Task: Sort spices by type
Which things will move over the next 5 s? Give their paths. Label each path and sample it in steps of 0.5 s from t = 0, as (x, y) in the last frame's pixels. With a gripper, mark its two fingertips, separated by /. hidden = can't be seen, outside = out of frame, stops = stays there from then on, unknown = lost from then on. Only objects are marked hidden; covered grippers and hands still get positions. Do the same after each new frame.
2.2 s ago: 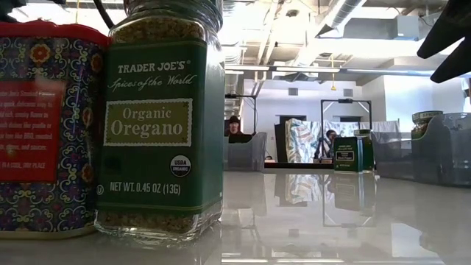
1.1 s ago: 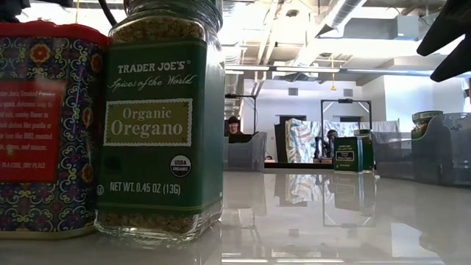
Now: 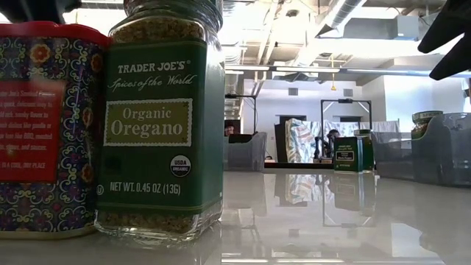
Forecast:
robot's left gripper: (69, 33)/(34, 10) (110, 46)/(100, 27) (139, 65)/(156, 51) (123, 81)/(152, 74) (107, 115)/(132, 121) (105, 140)/(130, 142) (96, 154)/(122, 154) (96, 159)/(121, 158) (95, 157)/(115, 156) (100, 96)/(121, 88) (127, 52)/(153, 36)
robot's right gripper: (417, 50)/(428, 76) (414, 51)/(426, 76) (415, 51)/(426, 76) (403, 57)/(417, 79) (370, 67)/(391, 86) (353, 65)/(376, 86) (348, 69)/(372, 88) (341, 72)/(365, 90) (340, 70)/(364, 90) (350, 72)/(367, 85) (349, 70)/(349, 74)

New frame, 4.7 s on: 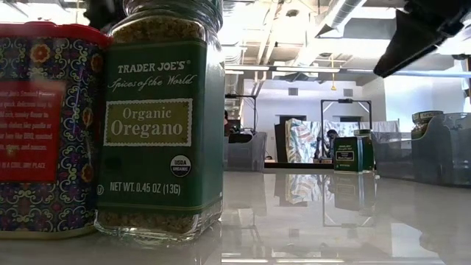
robot's left gripper: (108, 63)/(131, 50) (135, 60)/(164, 44) (144, 57)/(181, 37) (153, 43)/(190, 21) (146, 38)/(182, 11) (160, 26)/outside (163, 27)/outside (165, 30)/outside (165, 31)/outside stops
robot's right gripper: (373, 73)/(379, 75) (317, 36)/(309, 53) (286, 12)/(283, 26) (208, 32)/(210, 31) (199, 38)/(202, 37) (205, 57)/(206, 55) (208, 61)/(208, 59) (210, 65)/(210, 64) (210, 64)/(209, 63) (212, 68)/(212, 67) (216, 76)/(216, 71)

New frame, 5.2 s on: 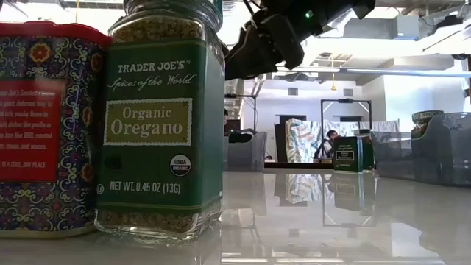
robot's left gripper: (166, 34)/(198, 1) (166, 32)/outside (167, 34)/(199, 1) (175, 27)/outside (177, 32)/outside (180, 42)/(217, 4) (186, 35)/outside (155, 41)/(163, 22) (169, 45)/(169, 20) (174, 20)/outside outside
robot's right gripper: (216, 76)/(217, 70) (213, 47)/(214, 41) (217, 49)/(215, 41) (217, 46)/(215, 42) (218, 48)/(216, 43) (217, 49)/(216, 46) (237, 64)/(238, 64) (256, 45)/(263, 55) (256, 40)/(266, 53) (216, 6)/(222, 22) outside

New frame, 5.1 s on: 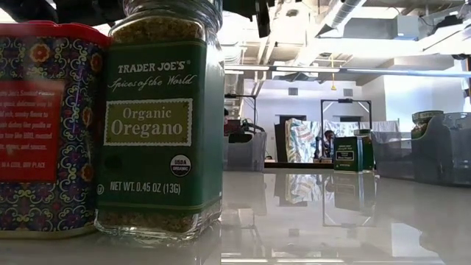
glass jar of pale spice: hidden hidden hidden (199, 18) (203, 24) (207, 28) (207, 29) (208, 29) (208, 30) (208, 31) hidden
robot's left gripper: outside outside outside outside (195, 15)/outside (210, 22)/(204, 1) (206, 30)/(200, 8) (206, 26)/(201, 10) (206, 26)/(202, 11) (202, 34)/(199, 19) (209, 77)/(208, 71)
robot's right gripper: outside outside/(211, 10) outside/(211, 11) (207, 6)/(212, 21) (215, 28)/(220, 43) (215, 26)/(220, 41) (215, 25)/(220, 41) (216, 27)/(221, 43) (216, 28)/(222, 46) (229, 27)/(239, 53) (301, 72)/(311, 91)

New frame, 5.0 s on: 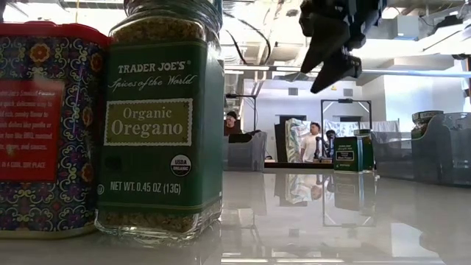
robot's left gripper: (209, 77)/(208, 71) (210, 112)/(208, 110) (205, 127)/(203, 126) (210, 131)/(208, 130) (212, 136)/(210, 136) (208, 137)/(206, 136) (210, 137)/(209, 136) (208, 137)/(208, 136) (209, 137)/(208, 136) (209, 137)/(208, 136) (210, 134)/(209, 132)
robot's right gripper: (301, 72)/(311, 91) (308, 89)/(319, 103) (309, 91)/(319, 104) (309, 91)/(319, 104) (308, 90)/(318, 104) stops

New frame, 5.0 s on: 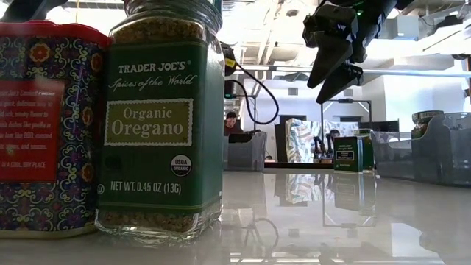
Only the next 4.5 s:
robot's left gripper: (210, 134)/(209, 132) (209, 112)/(209, 108) (184, 51)/(184, 44) (144, 63)/(143, 51) (128, 76)/(124, 65) (139, 66)/(136, 56) (142, 67)/(143, 58) (147, 71)/(149, 67) stops
robot's right gripper: (308, 87)/(317, 102) (307, 86)/(316, 102) (300, 81)/(309, 98) (295, 79)/(308, 100) (290, 85)/(308, 104) (305, 87)/(325, 96) (340, 101)/(365, 106) (351, 122)/(381, 123) (349, 140)/(379, 138) (354, 149)/(377, 147)

